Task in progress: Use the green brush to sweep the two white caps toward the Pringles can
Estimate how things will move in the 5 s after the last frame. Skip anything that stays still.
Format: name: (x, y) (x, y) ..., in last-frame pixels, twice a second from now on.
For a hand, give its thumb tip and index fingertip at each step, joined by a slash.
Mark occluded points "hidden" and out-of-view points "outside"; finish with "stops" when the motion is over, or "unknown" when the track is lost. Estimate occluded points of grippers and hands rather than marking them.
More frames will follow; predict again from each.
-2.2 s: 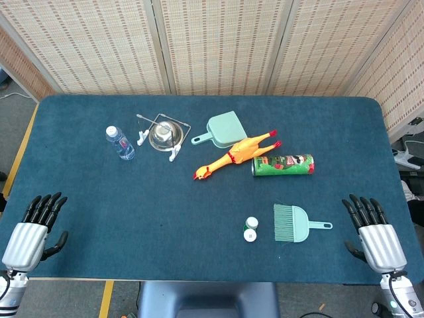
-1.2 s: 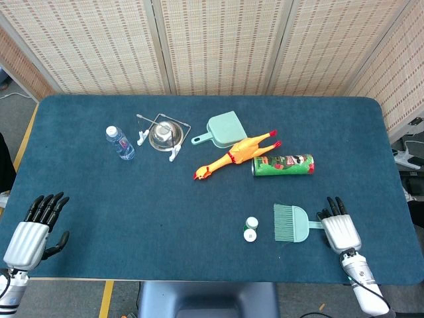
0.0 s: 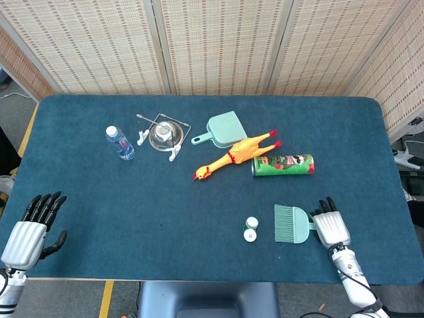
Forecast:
green hand brush: (297, 225) (297, 225) (296, 217) (271, 221) (244, 233) (246, 228) (260, 220) (284, 210) (313, 200) (324, 196) (294, 209)
white cap with green rim: (252, 223) (252, 223) (252, 223) (252, 223) hidden hidden hidden hidden hidden hidden (324, 193)
white cap: (250, 235) (250, 235) (250, 235) (250, 235) hidden hidden hidden hidden (266, 233) stops
left robot hand: (66, 231)/(66, 196) (66, 231)/(66, 196) (67, 232)/(67, 198) (67, 233)/(68, 199) (65, 234)/(65, 199) (64, 234)/(64, 199) (64, 233)/(64, 199) (66, 233)/(67, 199) (69, 235)/(71, 201) (71, 236)/(74, 203) (71, 237)/(74, 203)
right robot hand: (319, 234)/(311, 214) (319, 233)/(312, 214) (321, 225)/(312, 206) (298, 222)/(289, 205) (270, 226)/(269, 213) (269, 221)/(267, 209) (282, 213)/(280, 202) (305, 204)/(303, 195) (334, 195)/(332, 187) (348, 192)/(350, 184) (319, 203)/(322, 193)

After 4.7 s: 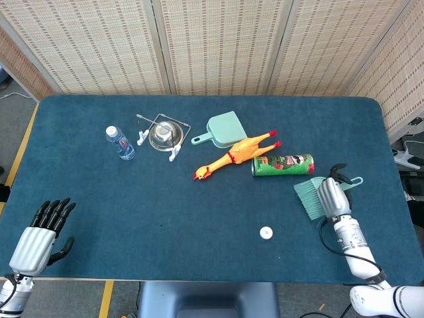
green hand brush: (323, 195) (274, 217) (266, 221) (271, 218) (276, 214) (265, 218) (260, 221) (270, 217) (293, 210) (315, 202) (334, 197)
left robot hand: (72, 237)/(76, 203) (71, 237)/(73, 203) (68, 237)/(70, 203) (66, 237)/(67, 203) (66, 237)/(67, 203) (66, 237)/(67, 202) (66, 237)/(66, 203) (66, 237)/(66, 203) (67, 238)/(69, 203) (72, 239)/(76, 205) (78, 240)/(83, 207)
right robot hand: (348, 192)/(352, 183) (300, 210)/(301, 199) (287, 214)/(284, 207) (289, 213)/(285, 207) (295, 208)/(293, 202) (286, 211)/(284, 203) (278, 215)/(274, 210) (288, 211)/(284, 206) (310, 204)/(306, 199) (333, 197)/(329, 191) (352, 193)/(349, 186)

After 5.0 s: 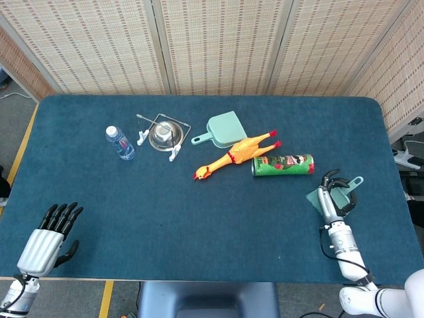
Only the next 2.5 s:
green hand brush: (334, 197) (320, 202) (295, 221) (291, 228) stops
left robot hand: (78, 240)/(83, 207) (76, 240)/(81, 207) (75, 240)/(80, 206) (74, 239)/(80, 206) (72, 237)/(76, 204) (68, 235)/(70, 201)
right robot hand: (352, 193)/(349, 186) (342, 198)/(342, 191) (324, 216)/(322, 208) (313, 228)/(299, 213) (318, 233)/(307, 202) (349, 229)/(348, 189)

